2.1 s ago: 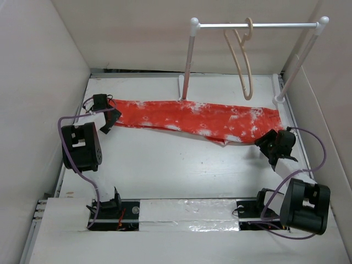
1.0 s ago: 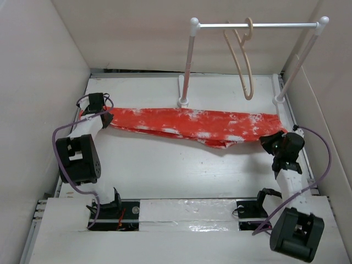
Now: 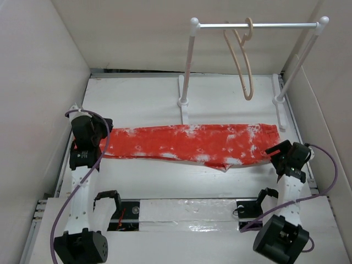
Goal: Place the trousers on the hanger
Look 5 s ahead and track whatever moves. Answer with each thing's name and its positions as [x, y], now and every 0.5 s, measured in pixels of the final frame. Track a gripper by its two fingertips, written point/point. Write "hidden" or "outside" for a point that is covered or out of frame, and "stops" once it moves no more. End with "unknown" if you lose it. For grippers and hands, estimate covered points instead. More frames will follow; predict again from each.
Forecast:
red and white trousers: [186, 144] [186, 144] [180, 143] [157, 146] [155, 139] [188, 131] [189, 135] [176, 139] [153, 155] stops
robot's left gripper: [110, 121]/[111, 119] [160, 127]/[161, 126] [161, 146]/[163, 146] [155, 153]/[156, 152] [163, 160]/[164, 159] [213, 157]/[214, 157] [186, 138]/[189, 138] [128, 114]/[131, 113] [106, 123]/[110, 121] [144, 128]/[148, 127] [194, 144]/[196, 144]
robot's right gripper: [268, 149]/[275, 163] [275, 151]/[277, 156] [265, 138]/[265, 138] [216, 141]/[216, 141] [224, 107]/[224, 107] [224, 89]/[224, 89] [209, 85]/[209, 85] [151, 95]/[151, 95] [102, 170]/[113, 161] [164, 135]/[164, 135] [235, 108]/[237, 108]

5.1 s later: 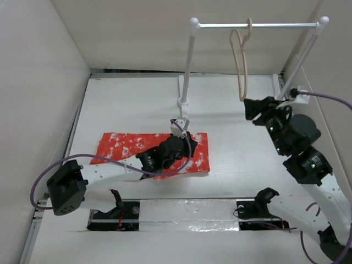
beige hanger: [240, 60] [240, 60] [237, 57] [241, 72] [225, 120] [222, 126] [221, 129] [221, 135] [217, 157] [213, 161] [210, 158]
robot's left gripper: [196, 142]/[197, 142] [186, 135]/[188, 135] [184, 135]/[188, 136] [182, 135]/[190, 137] [199, 117]/[211, 119] [221, 110]/[235, 112] [219, 109]/[226, 110] [213, 116]/[215, 116] [212, 141]/[214, 141] [201, 146]/[203, 146] [197, 144]/[199, 143]
robot's right gripper: [243, 98]/[253, 100] [236, 79]/[248, 81] [239, 76]/[239, 76] [245, 90]/[246, 90] [231, 136]/[232, 136] [228, 143]/[228, 143] [225, 145]/[226, 145] [218, 150]/[230, 149] [230, 149]/[231, 149] [218, 156]/[218, 156] [207, 152]/[213, 152]

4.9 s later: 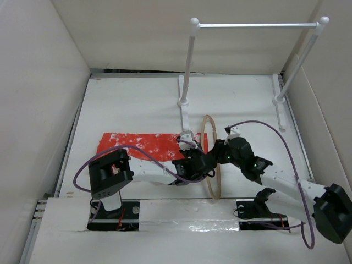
red and white trousers: [153, 155] [153, 155] [157, 155] [181, 151] [184, 152] [184, 151] [184, 148] [182, 141] [186, 141] [188, 139] [188, 137]
beige hanger: [210, 158] [208, 158] [203, 157] [190, 158] [184, 161] [183, 159] [181, 154] [187, 143] [192, 141] [194, 138] [196, 134]
robot's left gripper: [198, 144]/[200, 143] [194, 144]/[196, 143] [189, 143]/[191, 142] [174, 145]/[176, 144] [171, 146]/[173, 145] [171, 143]/[173, 143] [174, 136]/[176, 136] [174, 121]/[177, 121] [188, 119]/[191, 119] [190, 116]/[193, 116] [190, 109]/[201, 109]
robot's right gripper: [207, 153]/[214, 153] [202, 154]/[207, 154] [209, 151]/[209, 151] [233, 144]/[233, 144] [237, 147]/[237, 147] [238, 146]/[238, 146] [238, 143]/[240, 143] [225, 134]/[233, 133] [187, 154]/[194, 151] [183, 153]/[185, 152] [182, 151]/[183, 152]

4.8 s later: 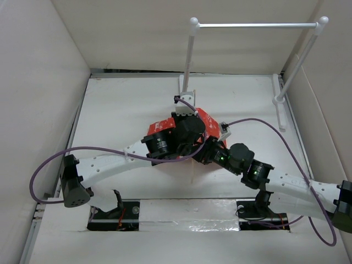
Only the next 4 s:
red and white trousers: [188, 137] [189, 135] [198, 126] [239, 95] [247, 84] [251, 82] [254, 83] [254, 86] [254, 88]
beige hanger: [194, 137] [198, 129] [210, 115] [245, 77] [258, 62] [267, 57] [269, 57] [271, 60] [273, 62]
robot's left gripper: [191, 114]/[193, 114] [189, 92]/[213, 90] [150, 83]/[174, 77] [145, 116]/[164, 115] [149, 126]/[166, 126] [145, 127]/[162, 126] stops
robot's right gripper: [182, 151]/[184, 151] [185, 149]/[186, 149] [200, 126]/[200, 127] [237, 78]/[237, 80] [254, 66]/[253, 68] [261, 60]/[260, 62] [265, 60]/[264, 62] [266, 60]/[264, 65] [273, 59]/[273, 70]

